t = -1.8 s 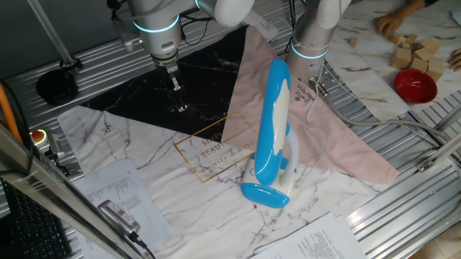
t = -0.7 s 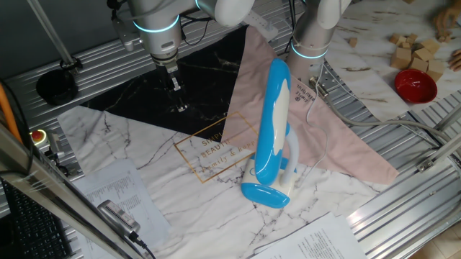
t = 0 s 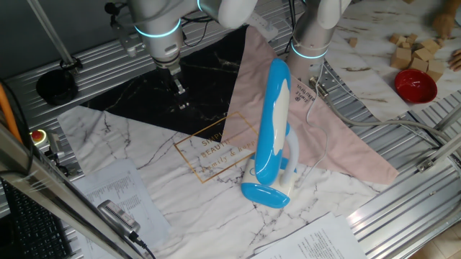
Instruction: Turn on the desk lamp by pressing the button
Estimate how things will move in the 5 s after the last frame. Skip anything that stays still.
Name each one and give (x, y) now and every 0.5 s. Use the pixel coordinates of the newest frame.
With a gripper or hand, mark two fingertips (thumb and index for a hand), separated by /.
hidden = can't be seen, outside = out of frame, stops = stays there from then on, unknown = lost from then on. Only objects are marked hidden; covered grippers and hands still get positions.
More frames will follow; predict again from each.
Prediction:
human hand on the left: (447, 37)/(441, 39) (439, 35)/(432, 37) (444, 32)/(438, 32) (428, 19)/(421, 19) (440, 28)/(433, 26) outside outside outside outside outside outside
gripper: (182, 106)/(171, 90) (184, 95)/(180, 90) (184, 88)/(184, 88) (184, 88)/(184, 88) (183, 89)/(183, 89) (184, 88)/(184, 88) (184, 89)/(184, 89) (184, 90)/(184, 90) (186, 93)/(186, 93) (187, 101)/(187, 101) (188, 109)/(188, 109)

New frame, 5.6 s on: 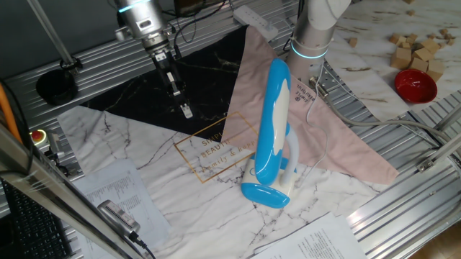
gripper: (188, 115)/(188, 115) (190, 117)/(190, 117) (191, 116)/(191, 116) (191, 116)/(191, 116) (193, 115)/(193, 115) (192, 115)/(192, 115) (193, 115)/(193, 115) (193, 115)/(193, 115) (202, 127)/(202, 127) (212, 140)/(212, 140) (216, 147)/(216, 147)

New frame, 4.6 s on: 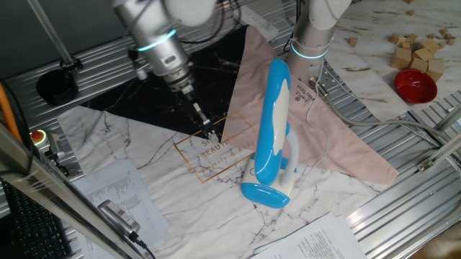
gripper: (214, 140)/(214, 140) (216, 149)/(216, 149) (220, 154)/(220, 154) (220, 159)/(220, 159) (220, 159)/(220, 159) (220, 159)/(220, 159) (223, 160)/(223, 160) (231, 164)/(231, 164) (235, 166)/(235, 166) (240, 166)/(240, 166) (244, 166)/(244, 166)

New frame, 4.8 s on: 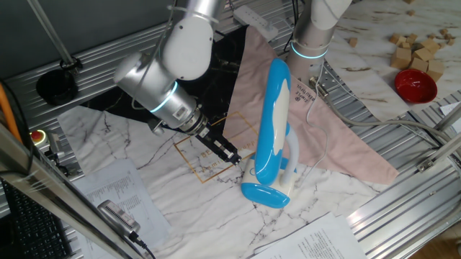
gripper: (243, 166)/(243, 166) (244, 167)/(244, 167) (244, 169)/(244, 169) (244, 169)/(244, 169) (244, 169)/(244, 169) (244, 169)/(244, 169) (245, 169)/(245, 169) (248, 169)/(248, 169) (249, 170)/(249, 170) stops

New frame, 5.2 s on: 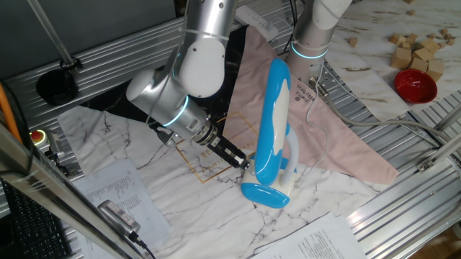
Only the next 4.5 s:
gripper: (251, 170)/(251, 170) (253, 169)/(253, 169) (253, 171)/(253, 171) (253, 169)/(253, 169) (252, 165)/(252, 165) (241, 164)/(241, 164) (231, 165)/(231, 165) (225, 154)/(225, 154) (223, 141)/(223, 141) (222, 136)/(222, 136)

